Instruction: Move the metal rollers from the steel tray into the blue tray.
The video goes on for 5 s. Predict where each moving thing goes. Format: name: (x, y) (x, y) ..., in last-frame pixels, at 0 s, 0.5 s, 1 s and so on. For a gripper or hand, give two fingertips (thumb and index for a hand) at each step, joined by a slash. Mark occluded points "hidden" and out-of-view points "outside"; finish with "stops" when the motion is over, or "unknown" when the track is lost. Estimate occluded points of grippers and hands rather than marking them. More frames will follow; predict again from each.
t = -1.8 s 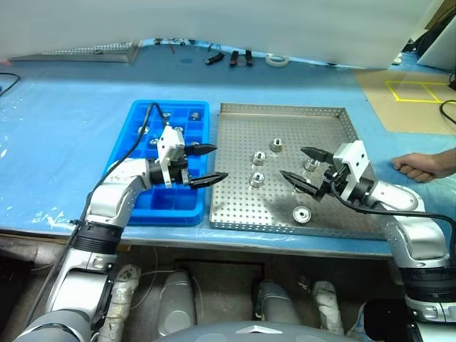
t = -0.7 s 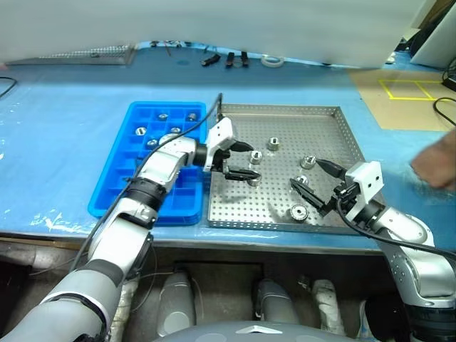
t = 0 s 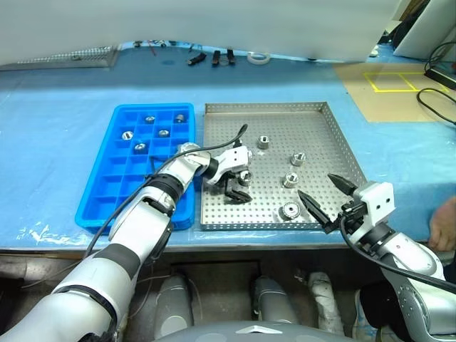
metal roller: (244, 177) (243, 179) (241, 167) (195, 154) (166, 145) (157, 144) (160, 149) (121, 164) (115, 167) (112, 170) (112, 171)
metal roller: (290, 211) (289, 210) (291, 208) (309, 215) (322, 222) (325, 224) (321, 222) (303, 213) (289, 206) stops
metal roller: (247, 156) (246, 156) (247, 156) (264, 159) hidden hidden (280, 162) hidden (241, 156) stops
metal roller: (291, 180) (290, 180) (291, 181) (307, 187) (320, 194) (325, 196) (322, 194) (303, 185) (289, 179) stops
metal roller: (264, 143) (263, 143) (264, 143) hidden hidden hidden hidden (278, 145) (260, 141) stops
left gripper: (248, 170)/(252, 199) (247, 173)/(250, 191) (245, 161)/(250, 178) (192, 148)/(204, 160) (163, 141)/(176, 149) (154, 136)/(171, 145) (170, 130)/(195, 145) (246, 153)/(259, 178) (290, 183)/(291, 212) (296, 192)/(295, 219) (293, 194)/(292, 217)
right gripper: (328, 175)/(298, 190) (328, 170)/(297, 187) (309, 163)/(286, 187) (263, 146)/(250, 175) (246, 143)/(236, 173) (246, 141)/(236, 172) (261, 138)/(247, 167) (305, 153)/(280, 178) (337, 174)/(304, 193) (348, 182)/(312, 199) (351, 184)/(314, 200)

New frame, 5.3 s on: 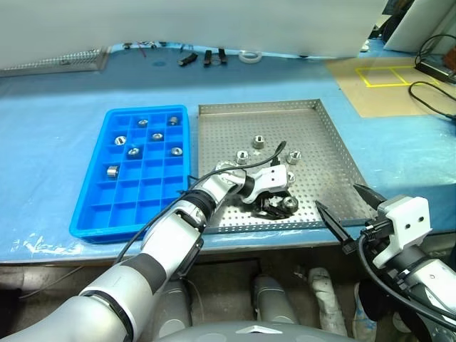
metal roller: (113, 171) (111, 172) (112, 171) (123, 167) (146, 157) (165, 149) (165, 149) (165, 149) hidden (128, 162) (126, 164)
metal roller: (289, 204) (295, 205) (282, 186) (241, 162) (189, 167) (146, 173) (140, 186) (145, 190) hidden (112, 208) (111, 210)
metal roller: (242, 157) (241, 157) (241, 157) (242, 157) hidden hidden hidden hidden (271, 160) (253, 157) (253, 157)
metal roller: (289, 178) (287, 177) (287, 178) (294, 183) (313, 192) (328, 199) (328, 199) hidden (312, 191) (294, 184) (294, 184)
metal roller: (294, 157) (292, 157) (292, 157) (293, 157) hidden hidden hidden hidden hidden (305, 161) (305, 161)
metal roller: (259, 142) (257, 142) (258, 142) (268, 144) (291, 149) (309, 153) (309, 154) (306, 152) (290, 148) (270, 143) (270, 144)
left gripper: (291, 196)/(291, 215) (293, 195)/(296, 212) (279, 176)/(282, 193) (237, 155)/(242, 170) (183, 162)/(193, 174) (138, 171)/(152, 180) (129, 178)/(145, 188) (145, 153)/(169, 167) (223, 124)/(244, 143) (255, 146)/(271, 166) (253, 149)/(265, 165)
right gripper: (353, 185)/(315, 201) (353, 182)/(315, 198) (336, 170)/(303, 192) (297, 154)/(275, 184) (257, 147)/(244, 178) (227, 141)/(219, 174) (230, 146)/(223, 178) (240, 142)/(230, 173) (276, 130)/(254, 156) (314, 144)/(283, 163) (317, 147)/(285, 165)

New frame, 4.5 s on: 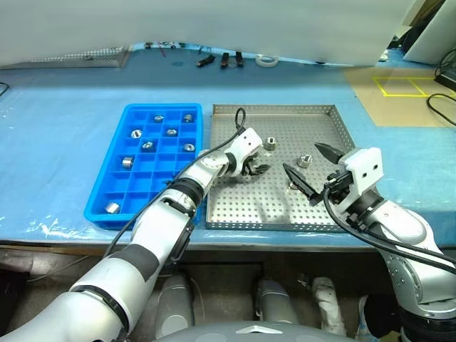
metal roller: (128, 162) (126, 164) (125, 165) (123, 165) hidden (151, 153) (152, 152) hidden (129, 161) hidden hidden
metal roller: (112, 208) (111, 210) (110, 212) (108, 213) hidden hidden hidden (135, 192) hidden hidden hidden
metal roller: (253, 157) (253, 157) (253, 157) (239, 144) (183, 154) (163, 168) (162, 174) (167, 172) hidden hidden hidden
metal roller: (294, 184) (294, 184) (294, 184) (296, 182) hidden hidden hidden (317, 192) (300, 182) stops
left gripper: (255, 146)/(271, 166) (253, 149)/(265, 165) (250, 152)/(259, 163) (236, 138)/(248, 151) (180, 149)/(193, 161) (158, 161)/(173, 172) (152, 157)/(170, 174) (187, 132)/(208, 150) (240, 137)/(253, 162) (241, 151)/(249, 177) (240, 153)/(248, 180)
right gripper: (314, 144)/(283, 163) (317, 147)/(285, 165) (320, 150)/(287, 167) (294, 147)/(266, 169) (251, 138)/(233, 165) (236, 136)/(221, 165) (237, 138)/(222, 166) (262, 135)/(243, 161) (307, 157)/(281, 173) (310, 167)/(284, 177) (308, 173)/(290, 180)
human hand: outside outside outside outside outside outside outside outside outside (409, 181)/(409, 188) (314, 173)/(293, 166)

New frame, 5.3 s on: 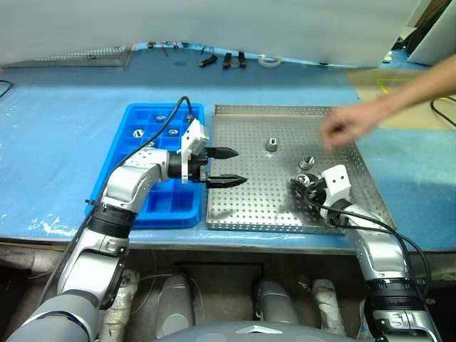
metal roller: hidden hidden hidden (159, 149) (155, 150) (157, 148) hidden hidden hidden (133, 158) (139, 155)
metal roller: hidden hidden (116, 204) (140, 190) hidden hidden hidden hidden hidden (115, 202) hidden
metal roller: (303, 180) (299, 182) (246, 147) (196, 148) (193, 150) (190, 156) (181, 160) hidden hidden (172, 163) (177, 161)
metal roller: (306, 162) (305, 162) hidden (339, 175) (334, 174) (334, 173) hidden (306, 161) (236, 191) (220, 198) (225, 195)
metal roller: (271, 145) (271, 144) hidden (303, 151) (299, 150) (300, 150) hidden (271, 143) (271, 143) (274, 144) (280, 146)
left gripper: (239, 153)/(247, 180) (237, 153)/(245, 179) (184, 152)/(199, 174) (150, 166)/(172, 185) (161, 159)/(182, 179) (169, 158)/(189, 178) (194, 150)/(209, 170) (212, 148)/(224, 169) (215, 149)/(227, 171) (204, 152)/(216, 174) (189, 164)/(202, 188)
right gripper: (308, 174)/(291, 180) (302, 175)/(286, 180) (243, 139)/(234, 150) (193, 140)/(186, 153) (192, 143)/(185, 155) (199, 134)/(184, 153) (261, 108)/(237, 125) (314, 144)/(287, 153) (328, 154)/(298, 161) (264, 147)/(247, 170) (232, 160)/(223, 189)
human hand: (328, 147)/(323, 141) outside outside outside outside outside outside (321, 152)/(318, 159) outside (442, 272)/(446, 279) outside

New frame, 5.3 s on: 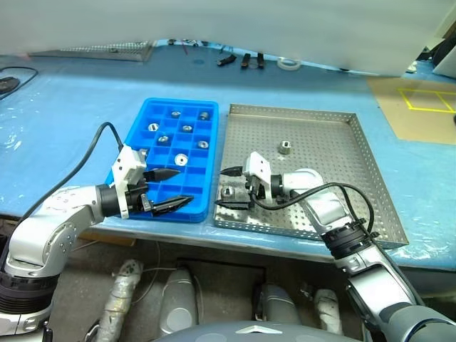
metal roller: (143, 153) (145, 152) hidden hidden hidden hidden (152, 149) (160, 147) (160, 147) hidden hidden
metal roller: hidden hidden hidden hidden hidden hidden hidden (140, 187) (137, 188) (131, 190) hidden
metal roller: hidden hidden hidden hidden hidden hidden (163, 170) (170, 168) (168, 169) (160, 170) (143, 177)
metal roller: (181, 160) (182, 159) (181, 160) (182, 160) (182, 160) (183, 159) (189, 157) (196, 156) (193, 156) (185, 157) (168, 162)
metal roller: (228, 193) (228, 193) (228, 193) (228, 193) (229, 190) (213, 173) (196, 168) (186, 184) (180, 192) (173, 197) (158, 203)
metal roller: (285, 148) (286, 148) (285, 148) (286, 148) (286, 148) hidden hidden (302, 151) (301, 151) hidden (271, 143)
left gripper: (180, 172)/(194, 197) (184, 169)/(197, 196) (184, 170)/(197, 196) (184, 170)/(197, 196) (183, 171)/(196, 197) (170, 167)/(185, 191) (153, 165)/(173, 187) (143, 167)/(166, 188) (155, 158)/(177, 180) (187, 138)/(204, 161) (219, 128)/(231, 152)
right gripper: (220, 172)/(214, 202) (227, 173)/(217, 198) (231, 179)/(223, 205) (232, 183)/(223, 203) (232, 182)/(223, 197) (216, 165)/(209, 180) (199, 160)/(194, 175) (189, 173)/(184, 190) (205, 158)/(196, 177) (258, 113)/(237, 129) (278, 115)/(261, 128)

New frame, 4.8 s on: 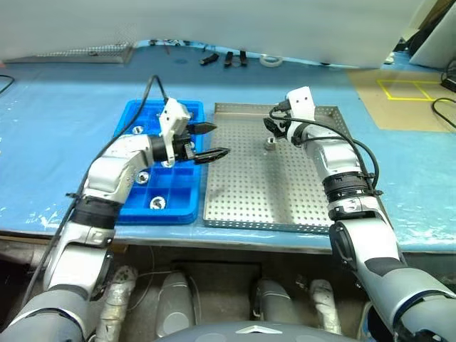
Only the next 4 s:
metal roller: hidden hidden hidden (145, 151) (154, 148) hidden hidden hidden hidden
metal roller: hidden hidden hidden hidden (137, 187) (135, 187) (121, 197) hidden hidden
metal roller: (142, 177) (144, 177) (141, 178) (156, 172) (166, 169) (166, 168) (152, 174) (145, 177) (147, 177)
metal roller: (167, 162) (170, 162) hidden (183, 157) (191, 156) (191, 155) hidden hidden hidden
metal roller: (157, 204) (160, 203) (157, 204) (171, 198) (178, 195) (181, 192) (166, 197) (160, 201) (162, 200)
metal roller: (271, 143) (271, 143) (269, 142) (222, 156) (208, 163) (204, 171) (191, 176) stops
left gripper: (217, 126)/(230, 150) (221, 130)/(233, 155) (207, 143)/(219, 166) (170, 166)/(184, 190) (158, 173)/(176, 195) (168, 151)/(187, 173) (208, 135)/(221, 158) (226, 142)/(236, 165) (220, 143)/(230, 165)
right gripper: (281, 105)/(264, 119) (275, 129)/(258, 143) (271, 133)/(259, 142) (222, 149)/(214, 164) (209, 156)/(202, 171) (222, 142)/(210, 162) (295, 133)/(272, 145) (318, 150)/(294, 157) (318, 148)/(294, 156)

